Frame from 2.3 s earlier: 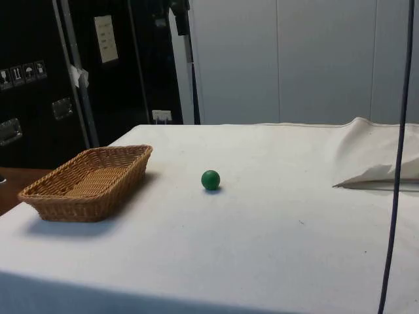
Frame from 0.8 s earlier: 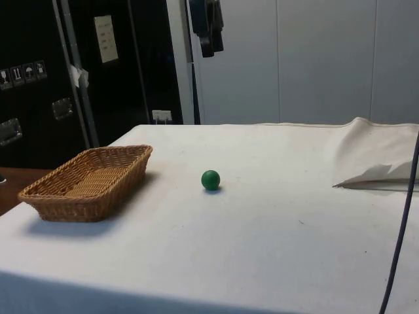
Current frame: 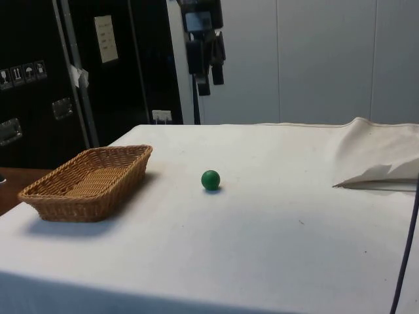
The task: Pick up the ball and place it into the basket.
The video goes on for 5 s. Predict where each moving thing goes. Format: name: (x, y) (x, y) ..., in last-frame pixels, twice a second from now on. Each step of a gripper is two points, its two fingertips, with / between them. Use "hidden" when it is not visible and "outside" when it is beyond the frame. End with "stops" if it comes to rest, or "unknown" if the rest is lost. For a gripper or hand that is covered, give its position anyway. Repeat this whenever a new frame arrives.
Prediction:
green ball: (210, 180) (210, 180) (210, 180) (210, 180) (210, 180) (210, 180) (211, 180) (209, 176) (201, 162) (186, 143) (169, 123)
black two-finger gripper: (204, 94)/(219, 83) (204, 113)/(219, 100) (202, 134)/(214, 119) (202, 147)/(212, 131) (204, 157)/(214, 143) (206, 180)/(217, 162) (208, 187)/(215, 174) (207, 184)/(212, 175) (199, 172)/(204, 162) (183, 152)/(189, 143) (165, 132)/(173, 123)

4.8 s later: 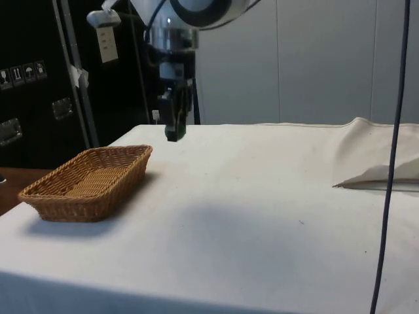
green ball: (175, 130) (160, 111) (139, 113) (116, 128) (102, 141) (96, 162) (101, 181) (112, 181) stops
black two-finger gripper: (172, 139)/(179, 130) (155, 120)/(166, 113) (133, 122)/(145, 114) (110, 136)/(122, 129) (95, 149)/(108, 142) (90, 170)/(103, 162) (95, 189)/(107, 181) (88, 188)/(113, 173) (80, 175)/(107, 161) (73, 154)/(104, 143) (79, 132)/(111, 125)

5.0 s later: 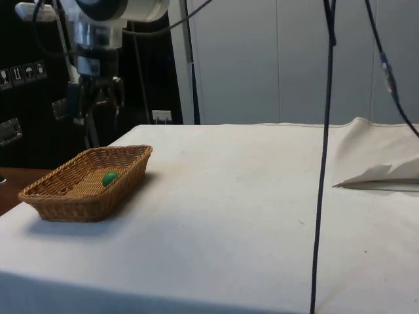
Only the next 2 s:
black two-finger gripper: (79, 132)/(111, 125) (100, 114)/(129, 109) (122, 107)/(146, 101) (148, 101)/(169, 94) (168, 96)/(188, 88)

